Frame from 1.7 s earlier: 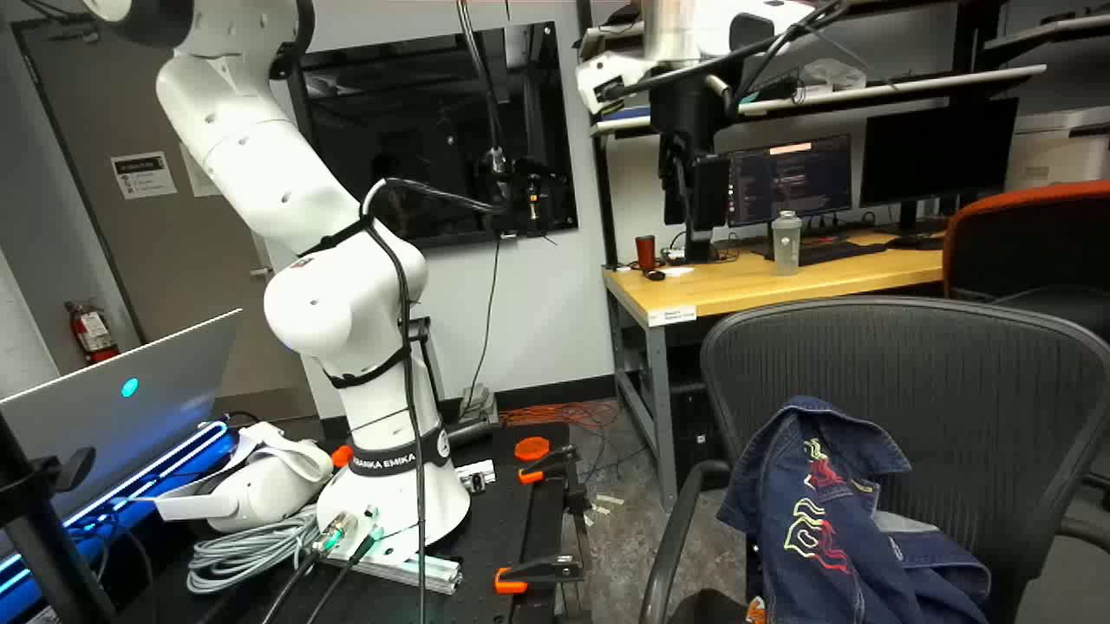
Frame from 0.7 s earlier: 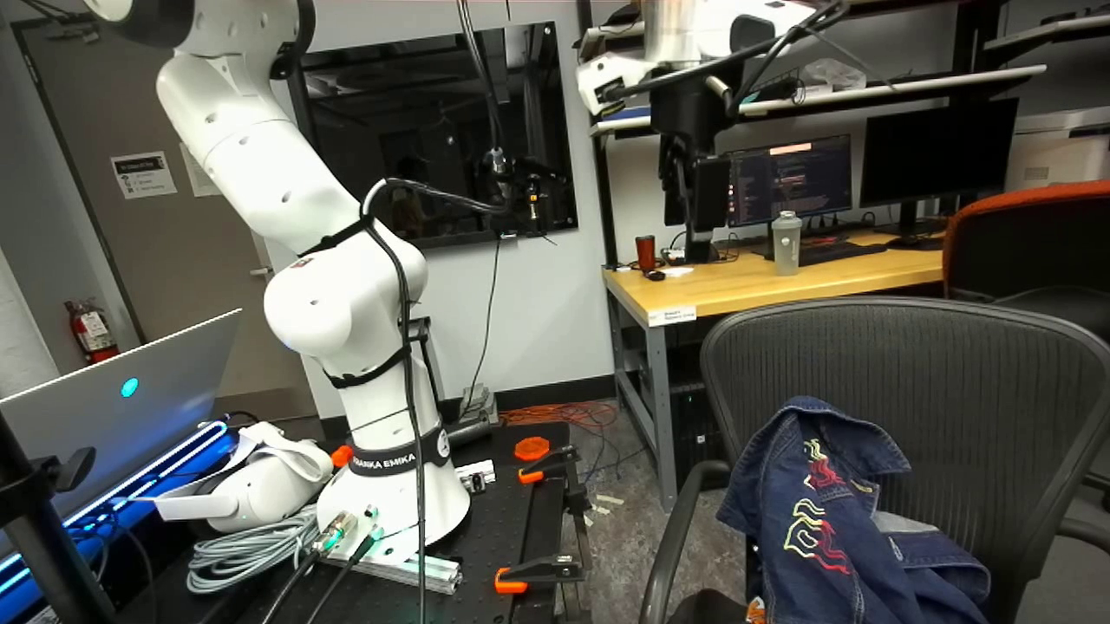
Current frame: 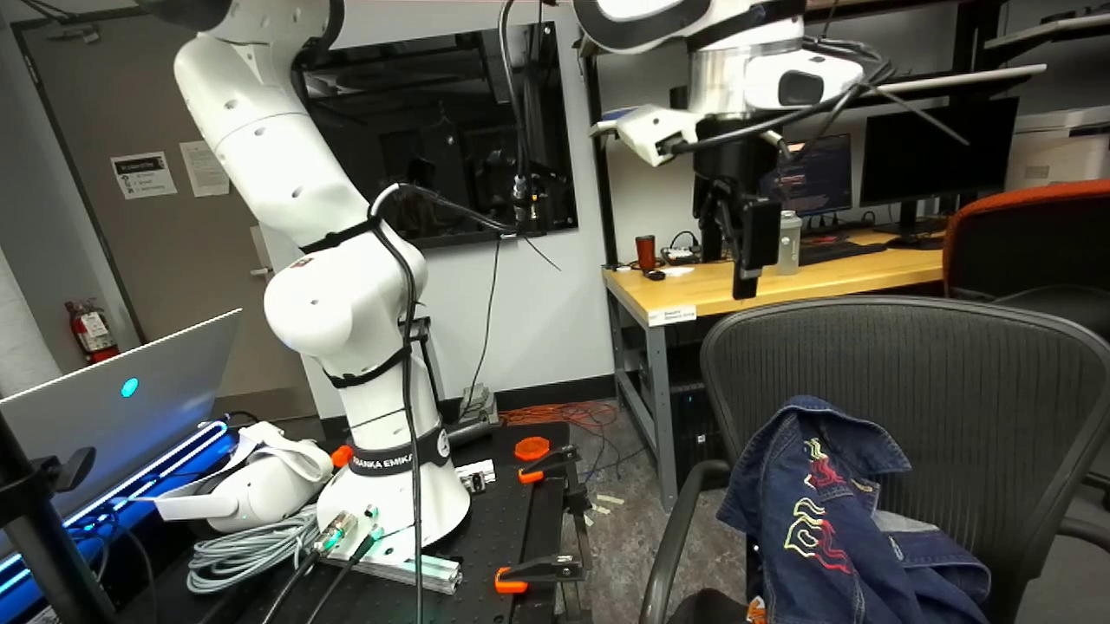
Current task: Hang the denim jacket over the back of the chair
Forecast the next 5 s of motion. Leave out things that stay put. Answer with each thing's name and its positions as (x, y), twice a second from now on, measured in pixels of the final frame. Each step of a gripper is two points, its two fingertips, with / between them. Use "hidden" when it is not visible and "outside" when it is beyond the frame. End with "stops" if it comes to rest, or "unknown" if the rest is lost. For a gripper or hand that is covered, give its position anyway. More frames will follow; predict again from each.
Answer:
gripper: (743, 297)/(713, 264) (765, 345)/(724, 312) (766, 345)/(726, 311) (782, 380)/(738, 343) (784, 410)/(736, 373) (785, 417)/(735, 387) (797, 420)/(745, 394) (810, 428)/(760, 402) (817, 427)/(767, 402) stops

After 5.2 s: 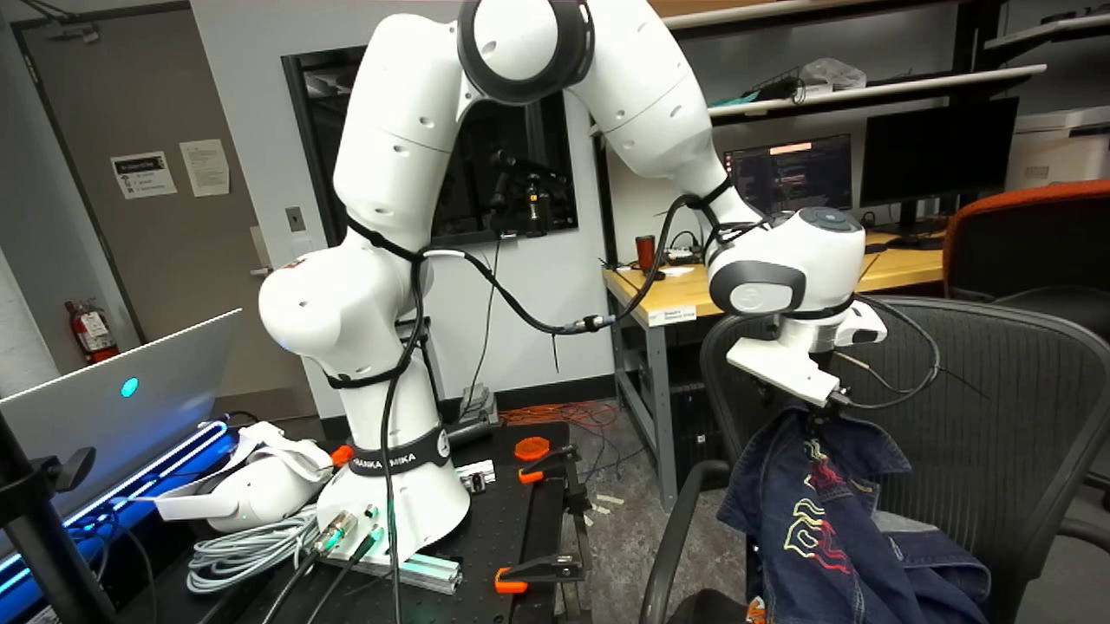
blue denim jacket: (841, 529) (841, 529) (848, 527) (854, 507) (838, 475) (829, 457) (825, 446) (828, 436) (836, 424) (843, 412) (844, 387)
gripper: (810, 428)/(769, 406) (793, 422)/(782, 416) (809, 407)/(803, 404) (814, 347)/(807, 345) (809, 270)/(803, 269) (789, 229)/(783, 229) (782, 218)/(776, 219) (810, 218)/(804, 219) (822, 204)/(817, 204) (817, 173)/(811, 175) (805, 144)/(799, 145)

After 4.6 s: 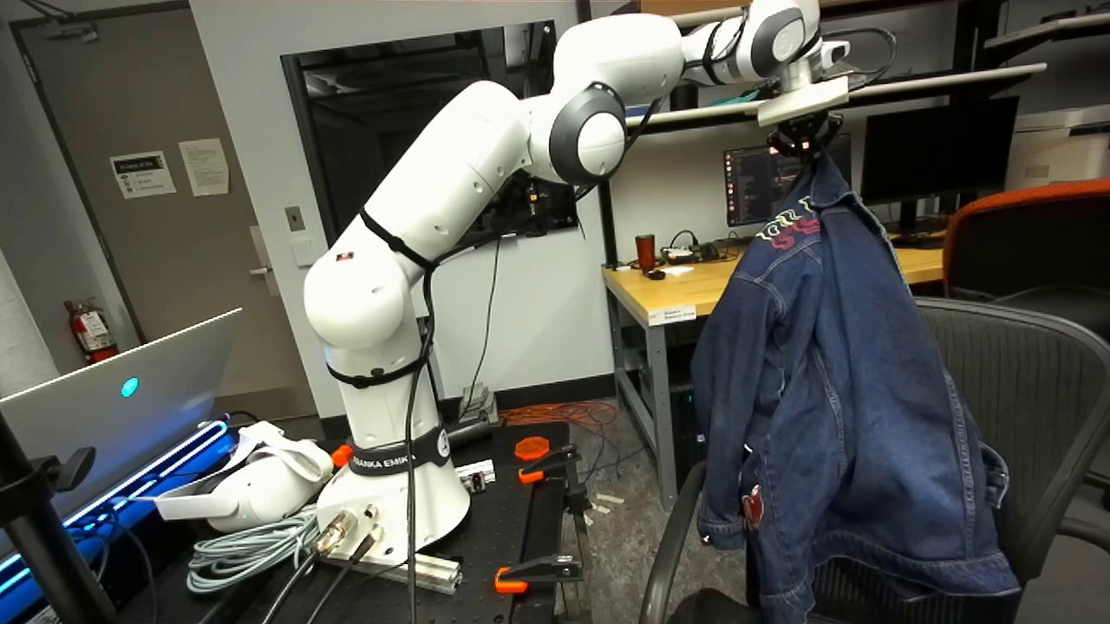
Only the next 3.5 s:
blue denim jacket: (845, 409) (844, 381) (843, 354) (847, 350) (845, 370) (840, 414) stops
gripper: (814, 167)/(808, 168) (803, 138)/(798, 140) (811, 123)/(800, 128) (826, 116)/(790, 135) (816, 129)/(773, 148) (808, 155)/(761, 168) (811, 152)/(763, 165) (820, 143)/(770, 157)

